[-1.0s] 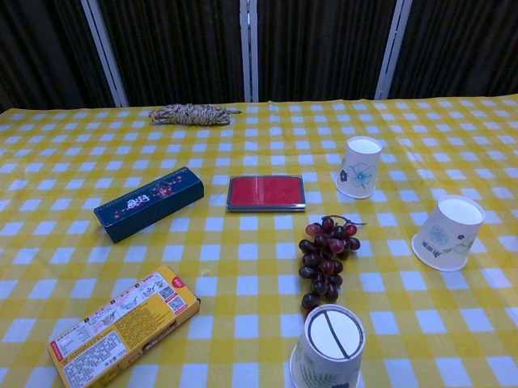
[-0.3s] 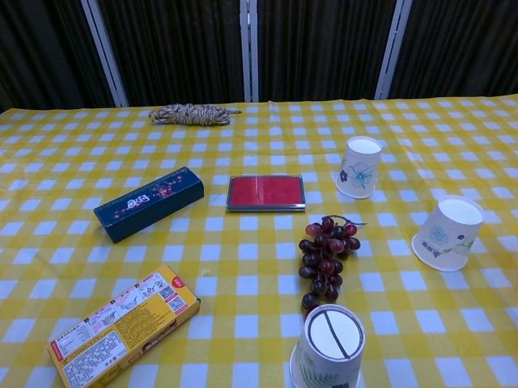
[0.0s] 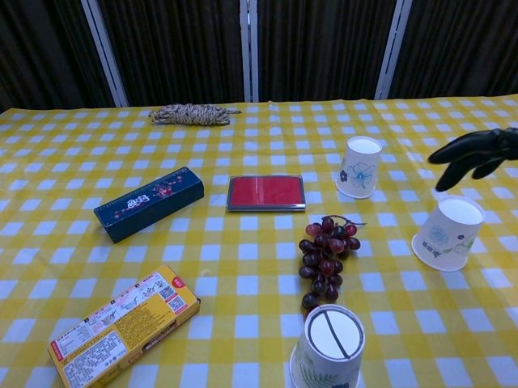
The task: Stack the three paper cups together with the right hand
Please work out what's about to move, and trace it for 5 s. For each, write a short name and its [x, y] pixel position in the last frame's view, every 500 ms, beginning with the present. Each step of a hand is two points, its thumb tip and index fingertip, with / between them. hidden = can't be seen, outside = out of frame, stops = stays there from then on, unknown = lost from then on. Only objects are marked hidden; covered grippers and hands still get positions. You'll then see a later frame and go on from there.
floral paper cup with black-marked base: [328, 354] [328, 354] [328, 354] [335, 352] [361, 301] [482, 179] [515, 192] [499, 192] [477, 193] [448, 229] [448, 229]
five-fingered robot hand: [516, 263]/[436, 189] [449, 368]/[305, 276] [403, 372]/[285, 306] [374, 368]/[291, 325] [389, 303]/[333, 278] [516, 171]/[465, 142] [516, 188]/[504, 154] [516, 189]/[483, 156] [512, 184]/[461, 147] [510, 192]/[433, 123] [453, 145]/[392, 80]

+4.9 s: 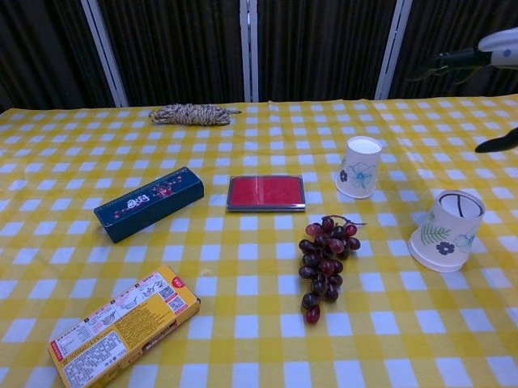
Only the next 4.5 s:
floral paper cup with plain white base: [359, 167] [359, 167] [359, 167] [361, 166] [388, 125] [464, 115] [496, 160] [478, 184] [454, 222] [454, 222]
five-fingered robot hand: [476, 150]/[407, 79] [386, 140]/[349, 93] [358, 162]/[333, 133] [368, 160]/[351, 142] [401, 117]/[374, 98] [485, 108]/[451, 82] [516, 154]/[477, 129] [514, 177]/[460, 143] [516, 202]/[444, 133] outside

